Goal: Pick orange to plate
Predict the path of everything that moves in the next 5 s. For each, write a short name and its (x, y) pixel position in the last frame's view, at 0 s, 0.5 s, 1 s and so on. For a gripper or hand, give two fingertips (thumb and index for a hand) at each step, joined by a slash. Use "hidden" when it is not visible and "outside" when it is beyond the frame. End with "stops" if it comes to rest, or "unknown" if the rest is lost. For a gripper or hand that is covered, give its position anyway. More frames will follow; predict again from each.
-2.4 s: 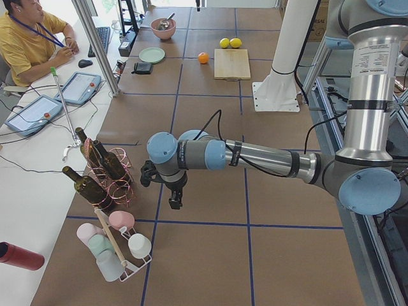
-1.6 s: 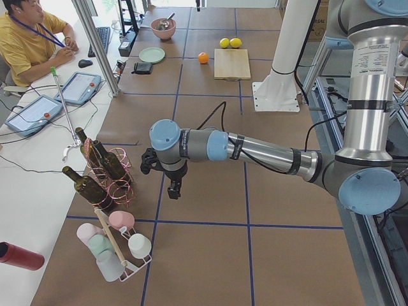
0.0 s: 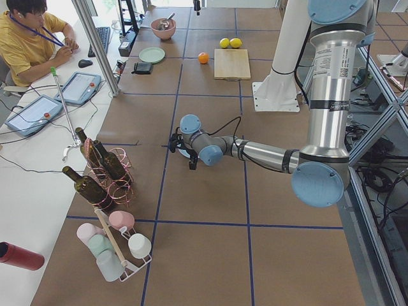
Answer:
light blue plate: (195, 144) (195, 144) (195, 144) (195, 144) (194, 129) (194, 112) (195, 99) (202, 94) stops
robot's left gripper: (194, 167)/(197, 151) (194, 165)/(195, 150) (194, 164)/(195, 152) (194, 161)/(195, 155) (193, 158)/(193, 158) (189, 138)/(189, 138) (198, 107)/(198, 107) (204, 102)/(204, 101) (203, 103)/(203, 103) (202, 103)/(202, 99) (199, 100)/(201, 90)
robot's right gripper: (200, 18)/(198, 14) (200, 18)/(198, 14) (200, 19)/(198, 14) (200, 19)/(198, 15) (200, 19)/(198, 15) (199, 19)/(197, 14) (198, 19)/(196, 14) (198, 19)/(196, 15) (198, 19)/(196, 15) (198, 21)/(196, 17) (200, 35)/(199, 30)

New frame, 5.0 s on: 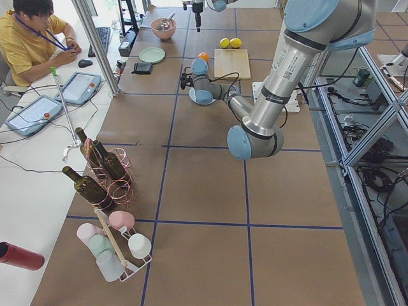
robot's right gripper: (200, 33)/(199, 29) (204, 49)/(204, 44) (202, 55)/(203, 49) (203, 59)/(204, 53) (203, 63)/(203, 56) (203, 63)/(203, 56) (203, 63)/(203, 58) (199, 66)/(201, 61) (198, 81)/(201, 76) (200, 91)/(204, 85) (200, 95)/(204, 89)

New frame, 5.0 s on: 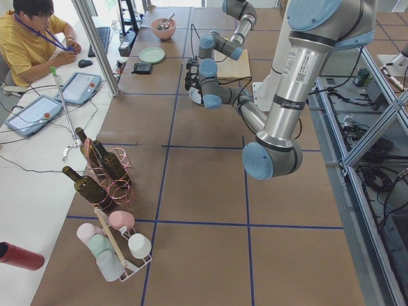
hand on the left: (70, 51)/(76, 54) (71, 51)/(76, 54) (71, 51)/(77, 54) (71, 51)/(77, 54) (70, 50)/(77, 54) (69, 49)/(76, 53) (69, 48)/(76, 53) (69, 48)/(76, 52) (69, 48)/(76, 52) (66, 45)/(71, 49) (63, 43)/(67, 47)
robot's left gripper: (203, 101)/(205, 89) (203, 101)/(205, 88) (202, 104)/(203, 91) (192, 122)/(196, 109) (168, 153)/(178, 141) (155, 181)/(167, 166) (167, 191)/(178, 172) (169, 195)/(180, 176) (171, 195)/(181, 176) (172, 191)/(182, 171) (175, 194)/(185, 174)
robot's right gripper: (200, 95)/(204, 89) (199, 95)/(204, 88) (199, 77)/(204, 72) (203, 47)/(206, 43) (203, 27)/(203, 23) (203, 17)/(203, 13) (201, 13)/(201, 8) stops

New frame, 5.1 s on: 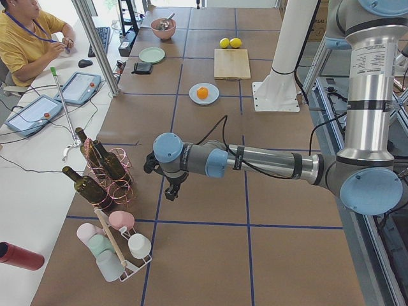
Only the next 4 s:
hand on the left: (62, 43)/(66, 47) (57, 49)/(61, 52) (52, 55)/(57, 58) (51, 58)/(55, 60) stops
robot's left gripper: (176, 195)/(186, 175) (175, 195)/(185, 176) (176, 202)/(185, 181) (178, 208)/(186, 187) (181, 213)/(187, 191) (183, 216)/(189, 193) (181, 214)/(186, 192) (176, 211)/(182, 188) (174, 210)/(179, 187)

